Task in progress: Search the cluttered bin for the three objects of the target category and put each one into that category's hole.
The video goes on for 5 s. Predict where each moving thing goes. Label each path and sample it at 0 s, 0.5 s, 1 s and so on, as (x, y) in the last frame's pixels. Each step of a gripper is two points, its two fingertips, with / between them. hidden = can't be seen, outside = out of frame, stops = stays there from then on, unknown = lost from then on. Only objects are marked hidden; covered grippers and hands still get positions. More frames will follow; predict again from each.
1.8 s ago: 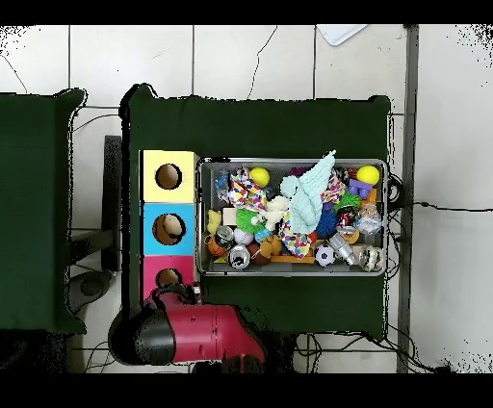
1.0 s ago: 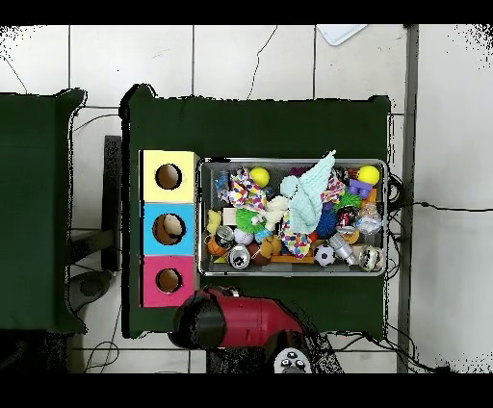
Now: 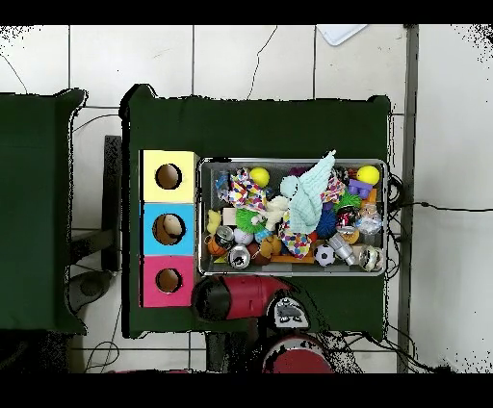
pale wooden block: (231, 216) (231, 216) (231, 216) (231, 216) (231, 216) (231, 216) (231, 216) (231, 216) (231, 216) (231, 215) (231, 202)
gripper: (221, 284)/(234, 281) (224, 277)/(237, 274) (227, 278)/(241, 275) (229, 280)/(242, 276) (228, 281)/(241, 277) (227, 281)/(240, 277) (227, 275)/(241, 271) (227, 265)/(242, 261) (225, 253)/(240, 249) (221, 234)/(235, 230) (221, 210)/(234, 206)

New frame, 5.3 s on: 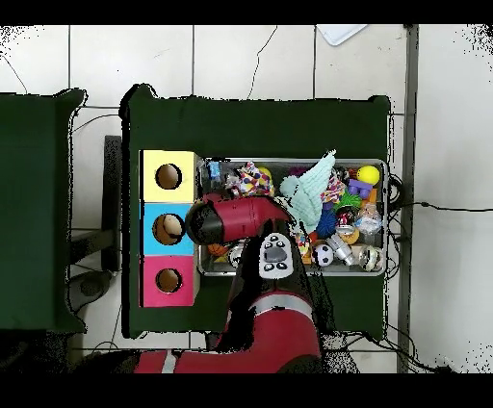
gripper: (222, 192)/(236, 188) (224, 182)/(238, 178) (224, 182)/(238, 178) (224, 183)/(238, 179) (224, 202)/(237, 199) (221, 217)/(235, 213) (217, 216)/(231, 213) (206, 206)/(221, 204) (203, 198)/(219, 199) (200, 195)/(216, 198) (207, 186)/(222, 189)

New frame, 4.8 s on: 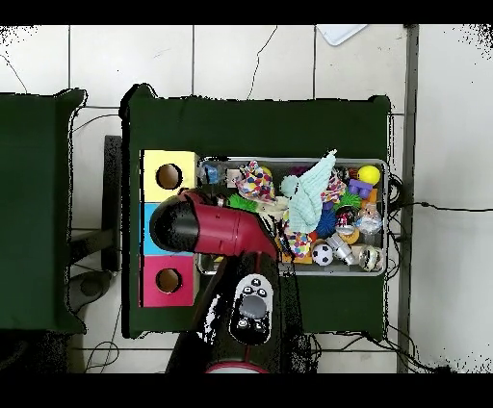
gripper: (203, 191)/(219, 194) (211, 187)/(226, 190) (213, 189)/(228, 192) (212, 186)/(227, 189) (206, 179)/(221, 182) (205, 177)/(220, 179) (206, 176)/(221, 178) (208, 178)/(222, 181) (208, 180)/(223, 182) (207, 178)/(222, 181) (204, 176)/(219, 179)

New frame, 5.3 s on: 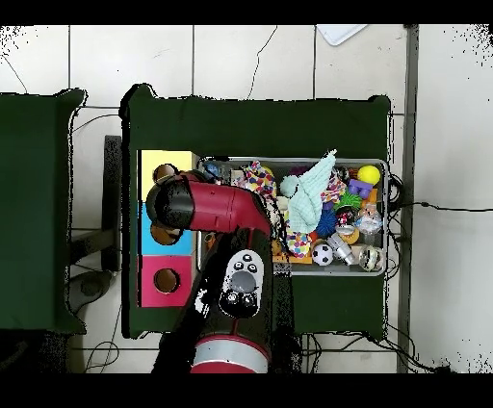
gripper: (203, 175)/(218, 177) (205, 175)/(220, 177) (205, 174)/(220, 177) (205, 174)/(220, 176) (204, 172)/(219, 175) (204, 172)/(219, 174) (204, 168)/(219, 170) (206, 162)/(221, 164) (206, 163)/(221, 165) (208, 168)/(223, 170) (209, 171)/(223, 172)

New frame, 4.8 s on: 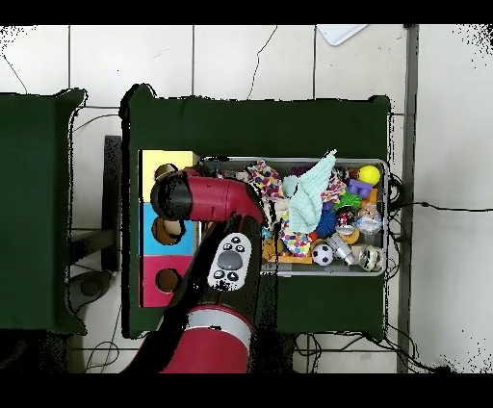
gripper: (209, 170)/(223, 172) (210, 171)/(225, 172) (211, 172)/(225, 173) (212, 172)/(226, 172) (213, 171)/(227, 171) (214, 167)/(228, 168) (221, 160)/(235, 160) (227, 175)/(240, 174) (238, 180)/(238, 180) (238, 180)/(238, 180) (236, 191)/(236, 191)

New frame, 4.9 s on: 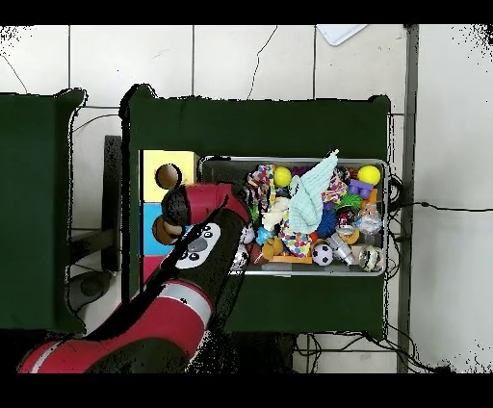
gripper: (238, 187)/(238, 187) (229, 209)/(229, 209) (223, 212)/(223, 212) (217, 214)/(220, 214) (216, 194)/(230, 194) (216, 187)/(230, 186) (214, 194)/(228, 189) (226, 205)/(236, 195) (238, 213)/(246, 202) (228, 210)/(235, 198) (225, 210)/(232, 198)

